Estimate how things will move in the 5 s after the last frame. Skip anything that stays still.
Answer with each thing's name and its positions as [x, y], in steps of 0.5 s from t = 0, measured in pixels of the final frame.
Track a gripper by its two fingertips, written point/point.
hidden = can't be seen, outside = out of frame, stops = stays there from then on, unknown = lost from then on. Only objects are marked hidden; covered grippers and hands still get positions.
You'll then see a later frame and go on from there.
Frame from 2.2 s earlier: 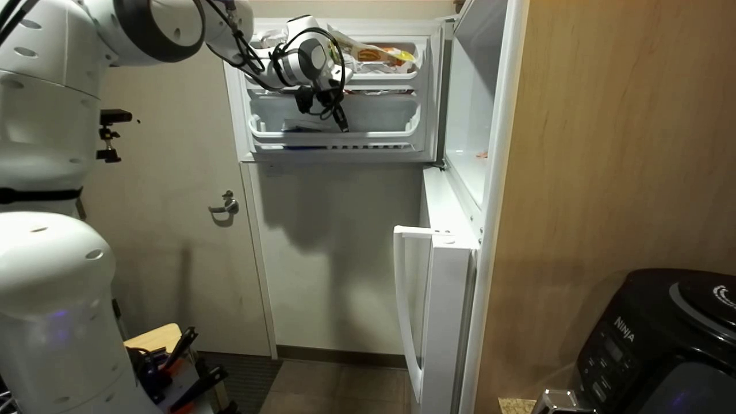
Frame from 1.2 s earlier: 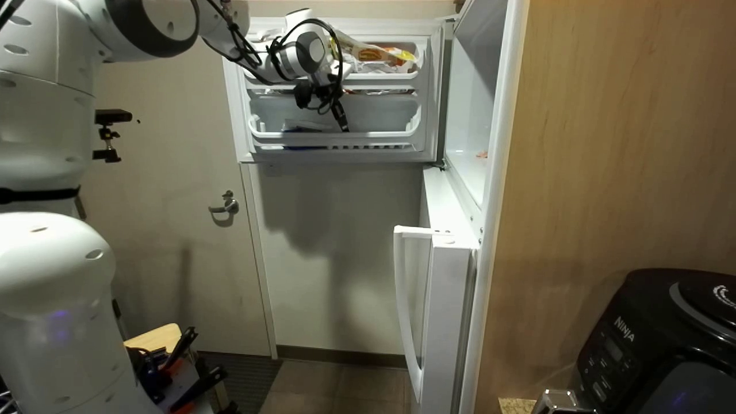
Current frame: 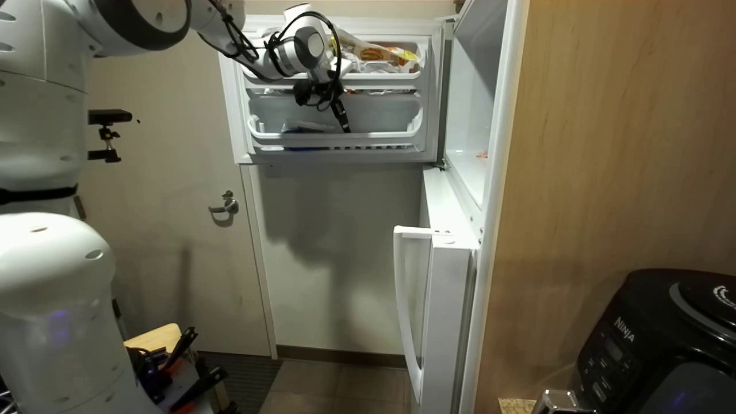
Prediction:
gripper: [348, 133]/[348, 133] [350, 133]/[350, 133] [354, 133]/[354, 133] [357, 133]/[357, 132] [353, 119]/[353, 119] [341, 116]/[341, 115] [338, 113]/[338, 113] [314, 124]/[314, 124] [299, 131]/[299, 131] [297, 136]/[297, 136] [293, 138]/[293, 138]

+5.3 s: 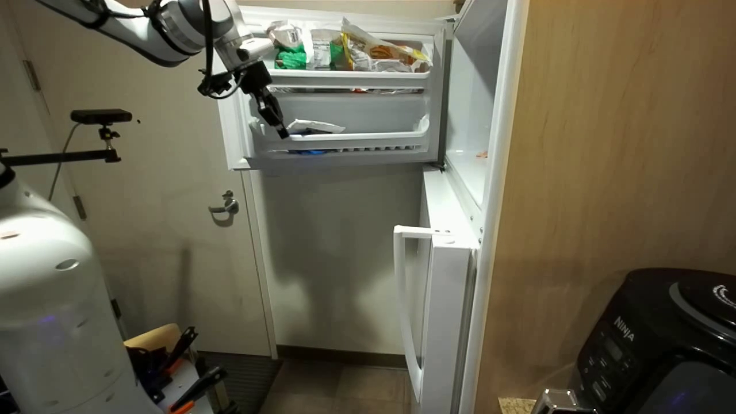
gripper: [286, 137]/[286, 137] [275, 134]/[275, 134] [262, 134]/[262, 134] [257, 134]/[257, 134] [249, 134]/[249, 134] [240, 133]/[240, 133] [233, 126]/[233, 125] [230, 119]/[230, 119] [233, 119]/[230, 115] stops

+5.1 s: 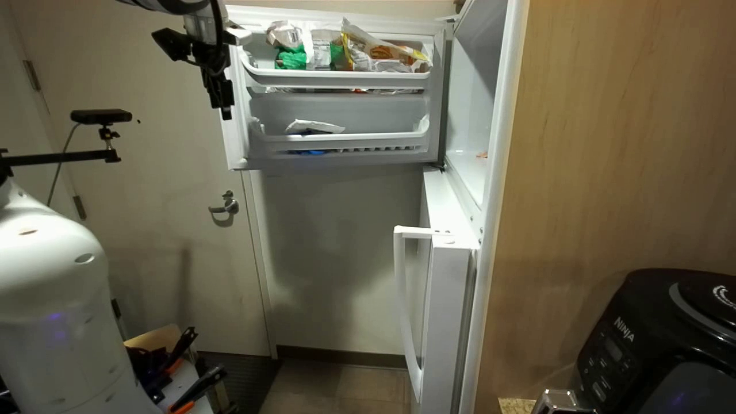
gripper: [228, 120]/[218, 109] [203, 95]/[188, 81] [194, 82]/[175, 66] [192, 75]/[169, 57] [196, 71]/[171, 53] [177, 53]/[147, 34] [168, 42]/[136, 20] stops

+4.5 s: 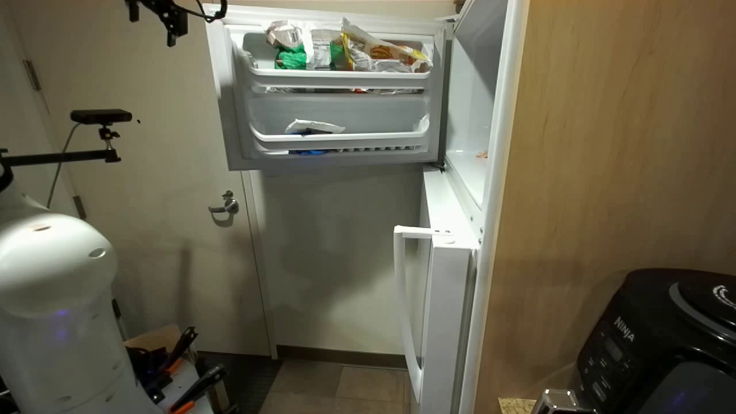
gripper: [170, 45]/[137, 23] [170, 45]/[137, 23] [175, 47]/[142, 25] [182, 55]/[152, 34] [186, 57]/[156, 36] [185, 57]/[155, 36] [175, 52]/[144, 30] [142, 25]/[107, 1] [134, 11]/outside stops

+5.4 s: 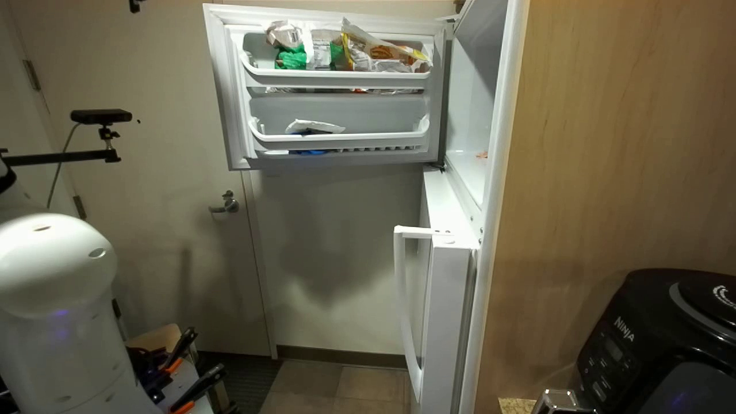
gripper: [134, 11]/outside [137, 11]/outside outside outside outside outside outside outside outside outside [289, 5]/[253, 19]

